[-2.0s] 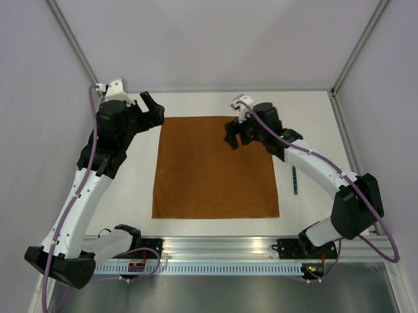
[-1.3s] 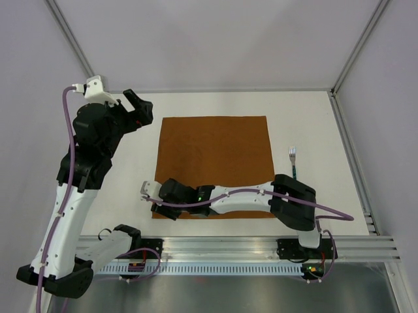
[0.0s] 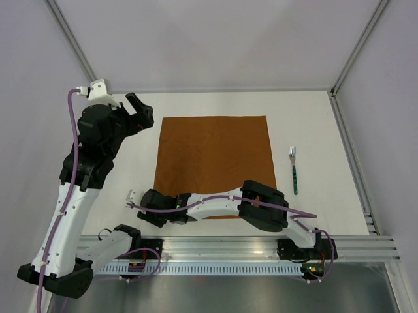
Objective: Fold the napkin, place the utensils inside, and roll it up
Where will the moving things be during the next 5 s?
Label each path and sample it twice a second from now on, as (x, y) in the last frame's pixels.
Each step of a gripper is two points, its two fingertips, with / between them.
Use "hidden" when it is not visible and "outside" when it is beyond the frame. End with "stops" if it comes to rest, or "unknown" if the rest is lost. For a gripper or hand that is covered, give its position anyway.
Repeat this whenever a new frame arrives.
brown cloth napkin: (216, 168) (216, 168) (216, 168) (212, 170) (206, 174) (210, 171) (216, 166) (220, 163) (224, 161) (225, 159) (226, 158)
robot's left gripper: (127, 115)/(151, 108) (129, 117)/(153, 109) (129, 118)/(153, 110) (128, 118)/(151, 110) (123, 116)/(146, 108) (127, 107)/(150, 99) (135, 100)/(157, 92) (145, 98)/(166, 91) (149, 99)/(170, 91) (154, 101)/(174, 93) (156, 102)/(176, 95)
robot's right gripper: (151, 220)/(153, 214) (150, 221)/(153, 213) (151, 218)/(152, 214) (146, 214)/(146, 214) (140, 212)/(140, 212) (164, 162)/(164, 162) (198, 134)/(198, 134) (221, 128)/(221, 128) (230, 119)/(230, 119) (239, 118)/(239, 118) (245, 115)/(245, 115)

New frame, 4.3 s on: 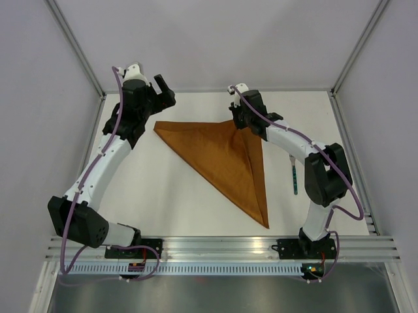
robot's left gripper: (152, 101)/(173, 93) (155, 102)/(175, 94) (157, 103)/(176, 96) (159, 104)/(178, 97) (159, 105)/(178, 97) (159, 105)/(179, 98) (159, 106)/(179, 98) (161, 108)/(180, 101) (165, 114)/(183, 107) (170, 127)/(187, 120) (170, 124)/(186, 117)
robot's right gripper: (236, 119)/(236, 119) (244, 116)/(244, 116) (248, 115)/(248, 115) (251, 116)/(251, 116) (254, 115)/(254, 115) (255, 115)/(255, 115) (255, 113)/(255, 113) (254, 116)/(254, 116) (253, 123)/(262, 120) (286, 142)/(296, 140) (292, 163)/(302, 162)

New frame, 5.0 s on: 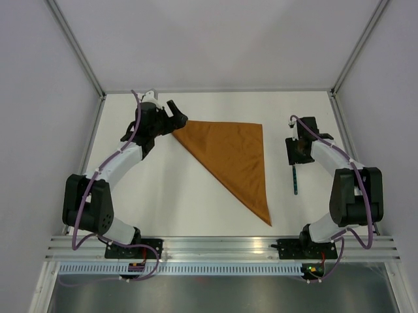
green-handled fork: (294, 170) (294, 170) (293, 161) (249, 153) (213, 154) (207, 158) stops
robot's left gripper: (170, 124)/(186, 117) (167, 121)/(183, 114) (166, 122)/(183, 115) (162, 123)/(179, 115) (158, 118)/(176, 110) (156, 119)/(173, 110) stops
robot's right gripper: (292, 163)/(302, 162) (292, 172)/(297, 172) (294, 162)/(294, 162) (246, 149)/(246, 149) (214, 154)/(214, 154) (207, 161)/(207, 161) (207, 162)/(207, 162) (207, 162)/(207, 162) (208, 162)/(208, 162) stops

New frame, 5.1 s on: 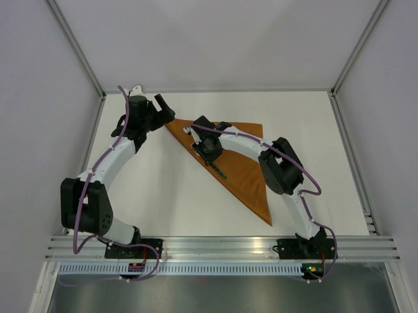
robot's left gripper: (156, 121)/(173, 113) (156, 128)/(168, 121) (159, 127)/(167, 121) (160, 119)/(165, 114) (159, 122)/(163, 118) (162, 120)/(163, 119) (165, 122)/(165, 122) (176, 111)/(176, 111) (200, 118)/(200, 118) (221, 141)/(221, 141) (227, 161)/(227, 161)
robot's right gripper: (208, 164)/(212, 160) (208, 150)/(213, 146) (234, 120)/(240, 117) (245, 119)/(250, 117) (248, 117)/(252, 116) (249, 117)/(253, 115) (251, 117)/(255, 116) (253, 120)/(256, 118) (255, 123)/(258, 121) (257, 127)/(261, 126) (258, 129)/(261, 128)

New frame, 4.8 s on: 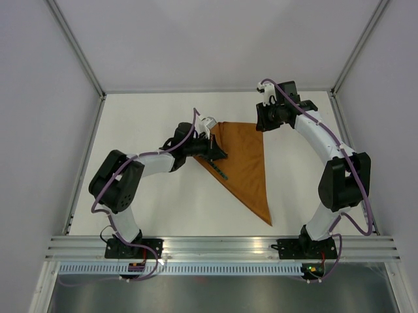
robot's left gripper: (227, 156)/(227, 156) (228, 167)/(228, 167) (225, 171)/(229, 173) (225, 169)/(229, 172) (232, 164)/(239, 171) (257, 201)/(263, 219) (268, 206)/(272, 223) (269, 215)/(271, 230) (270, 217)/(272, 229) (270, 220)/(270, 225) (268, 217)/(268, 217)
robot's right gripper: (257, 128)/(261, 127) (258, 132)/(261, 130) (258, 132)/(261, 131) (258, 133)/(261, 132) (259, 130)/(263, 129) (281, 115)/(285, 115) (284, 114)/(288, 114) (288, 116)/(292, 115) stops

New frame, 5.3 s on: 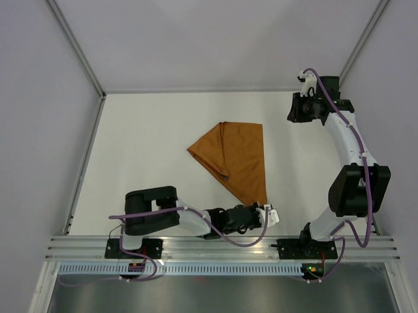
brown cloth napkin: (236, 160) (234, 158) (233, 155) (231, 152) (230, 149) stops
robot's left gripper: (270, 211)/(270, 211) (251, 189)/(251, 189) (238, 164)/(238, 164) (219, 148)/(219, 148) (206, 140)/(206, 140) (202, 139)/(202, 139) (197, 142)/(197, 142) (193, 143)/(193, 143) (192, 143)/(193, 143) (187, 145)/(194, 143) (183, 145)/(190, 143)
robot's right gripper: (289, 118)/(293, 117) (288, 119)/(292, 118) (287, 120)/(291, 120) (287, 121)/(291, 121) (287, 121)/(291, 121) (286, 122)/(289, 122) (284, 126)/(288, 125) (283, 127)/(287, 127) (282, 129)/(286, 128) (281, 129)/(285, 128) (268, 132)/(272, 131)

